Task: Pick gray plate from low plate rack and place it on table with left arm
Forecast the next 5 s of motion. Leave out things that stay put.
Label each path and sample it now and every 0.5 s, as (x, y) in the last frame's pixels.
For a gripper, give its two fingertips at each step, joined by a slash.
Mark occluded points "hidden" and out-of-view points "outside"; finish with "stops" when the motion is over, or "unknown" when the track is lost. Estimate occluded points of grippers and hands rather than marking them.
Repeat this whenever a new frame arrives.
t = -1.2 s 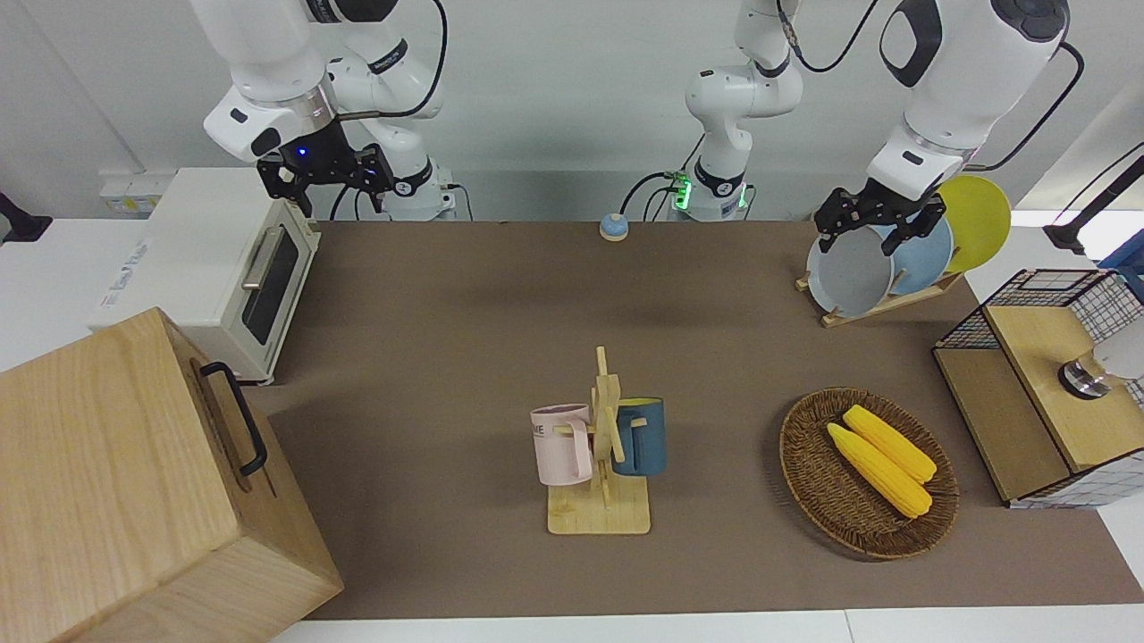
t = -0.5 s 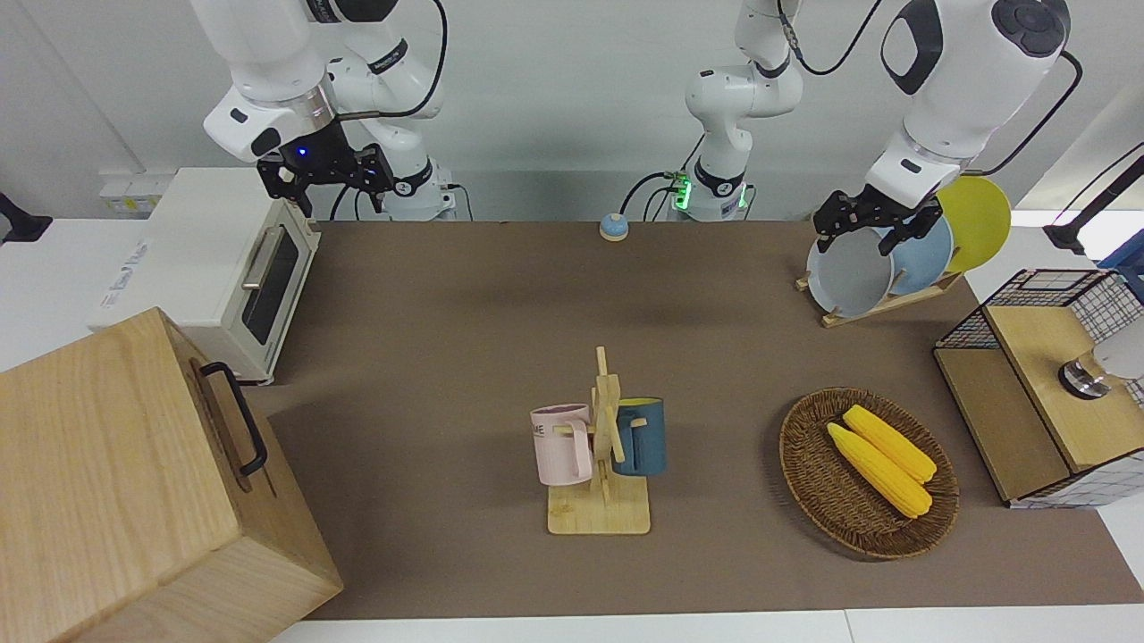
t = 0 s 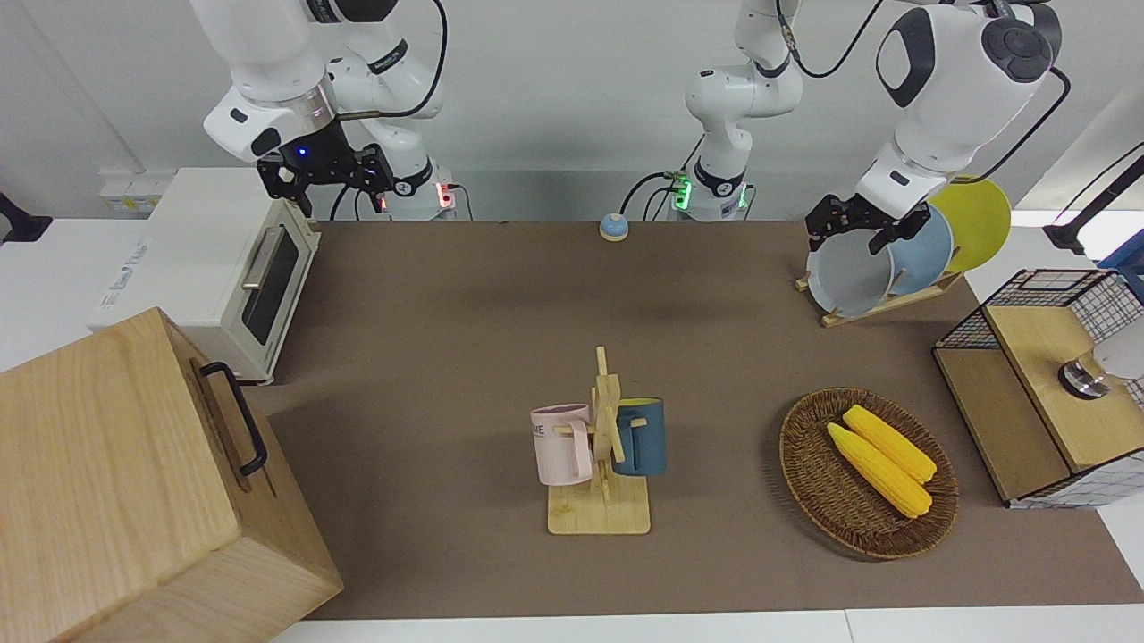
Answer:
gray plate: (849, 270) (849, 270) (849, 270) (849, 270) (849, 270) (849, 270) (849, 270) (850, 270) (851, 268) (854, 255) (858, 239)
robot's left gripper: (815, 247)/(870, 249) (803, 235)/(855, 236) (797, 225)/(846, 225) (834, 229)/(884, 224) (869, 227)/(921, 215) (862, 237)/(910, 224) (861, 247)/(900, 234) (875, 247)/(885, 243) (877, 247)/(883, 245) (898, 224)/(905, 221) (889, 216)/(896, 213)

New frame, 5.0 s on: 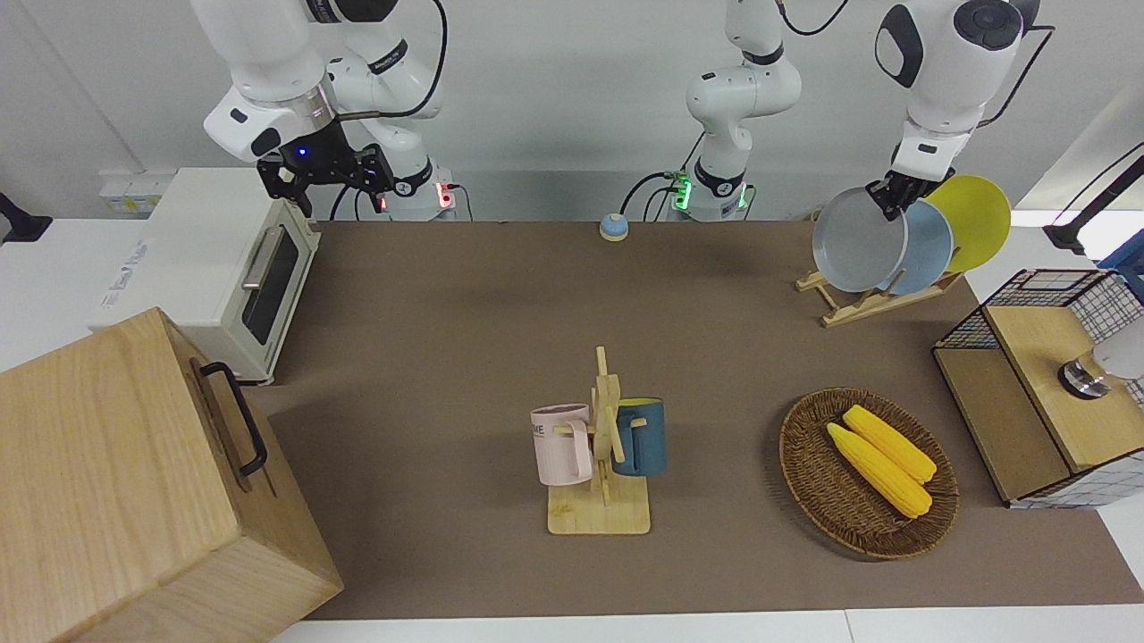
gray plate: (858, 239) (783, 246) (752, 254) (725, 261) (721, 272) (716, 282) (713, 289) (711, 295) stops
robot's left gripper: (889, 216)/(896, 213) (814, 229)/(821, 228) (774, 236)/(781, 237) (762, 255)/(767, 257) (751, 278)/(756, 279) (748, 283)/(755, 285) (741, 278)/(766, 288) (748, 277)/(780, 289) (795, 257)/(838, 264) (814, 235)/(867, 237) (814, 229)/(869, 229)

